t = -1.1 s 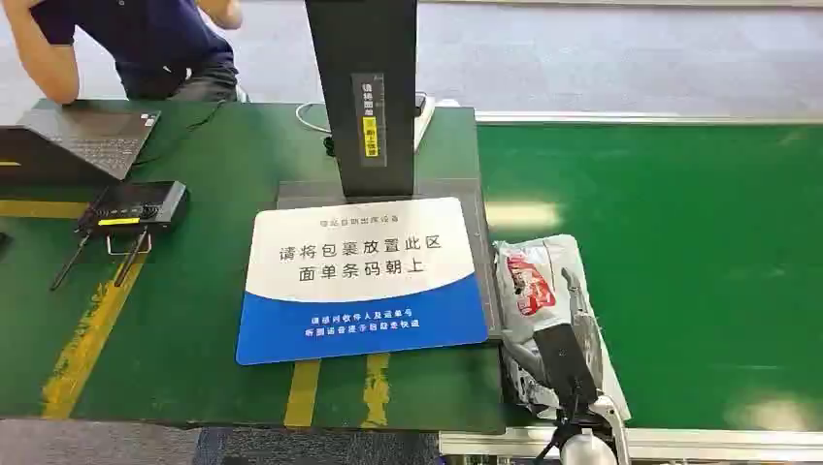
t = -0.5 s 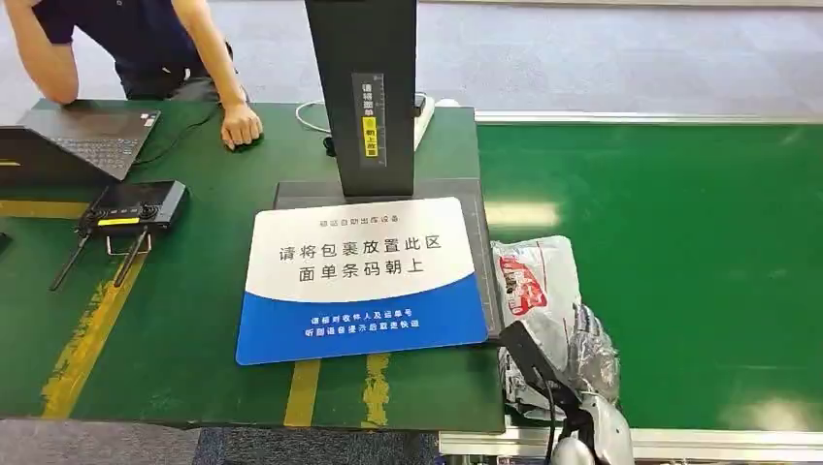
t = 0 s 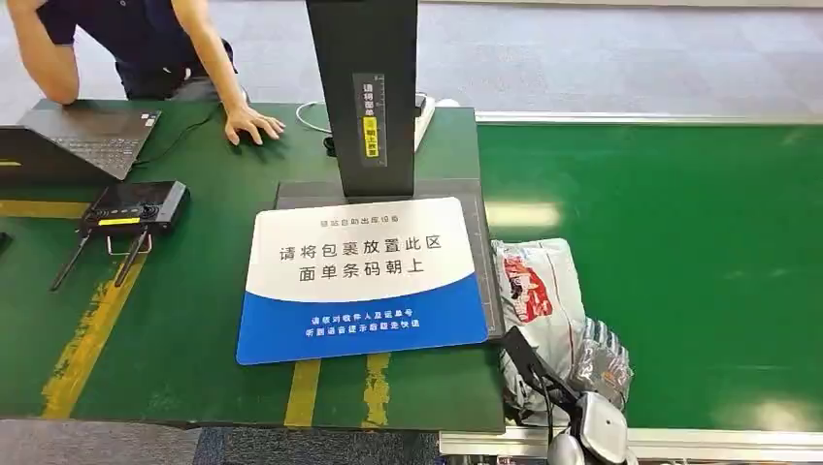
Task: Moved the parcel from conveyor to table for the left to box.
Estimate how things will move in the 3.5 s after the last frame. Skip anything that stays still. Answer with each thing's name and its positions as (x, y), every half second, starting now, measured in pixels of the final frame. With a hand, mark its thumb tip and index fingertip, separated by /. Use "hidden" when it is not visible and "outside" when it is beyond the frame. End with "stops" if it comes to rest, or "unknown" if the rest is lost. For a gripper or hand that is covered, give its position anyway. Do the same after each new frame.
white plastic parcel with red print: (545, 330) (547, 328) (547, 326) (556, 303) (563, 277) (518, 248) (430, 237) (378, 259)
five-fingered robot hand: (540, 361)/(589, 319) (550, 364)/(583, 339) (553, 361)/(579, 337) (568, 335)/(590, 309) (588, 310)/(607, 284) (565, 284)/(581, 257) (496, 256)/(507, 220) (439, 246)/(449, 187)

